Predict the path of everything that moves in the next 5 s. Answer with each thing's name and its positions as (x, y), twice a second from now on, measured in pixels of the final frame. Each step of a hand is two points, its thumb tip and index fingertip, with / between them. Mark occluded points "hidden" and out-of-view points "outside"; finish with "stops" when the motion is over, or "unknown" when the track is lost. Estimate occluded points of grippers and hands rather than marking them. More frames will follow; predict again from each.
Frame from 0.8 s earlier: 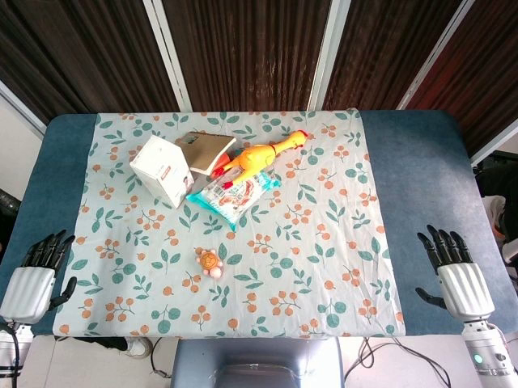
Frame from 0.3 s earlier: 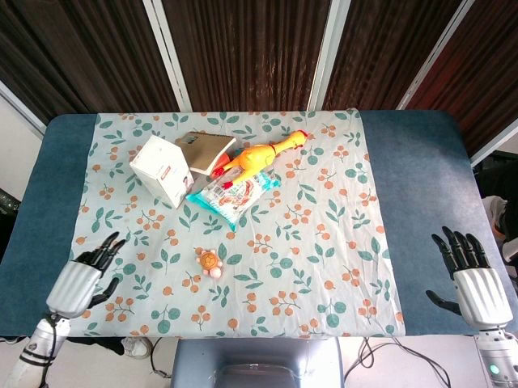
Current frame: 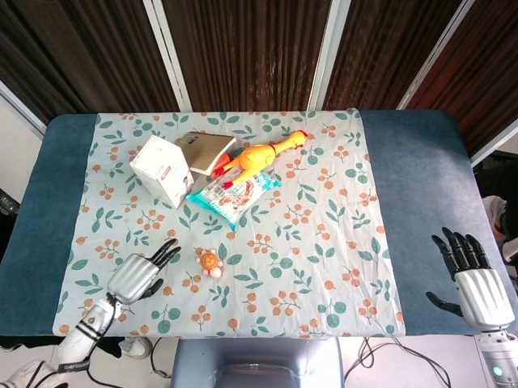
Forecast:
small orange and pink toy turtle: (210, 263) (210, 263) (208, 261) (208, 261) (209, 261) (210, 263) (213, 267) (216, 268) stops
left robot hand: (161, 280)/(180, 248) (199, 282)/(221, 255) (204, 276)/(218, 256) (208, 271)/(218, 257) (208, 272)/(218, 257) (206, 274)/(222, 253) (206, 274)/(222, 253) (208, 273)/(218, 259) (210, 274)/(227, 252) (200, 274)/(221, 246) (143, 287)/(155, 252)
right robot hand: (427, 293)/(433, 236) (431, 293)/(436, 235) (433, 294)/(439, 236) (433, 294)/(441, 236) (434, 294)/(441, 236) (435, 295)/(443, 236) (435, 295)/(444, 236) (436, 295)/(444, 236) (436, 296)/(444, 237) (433, 298)/(440, 239) (428, 302)/(432, 243)

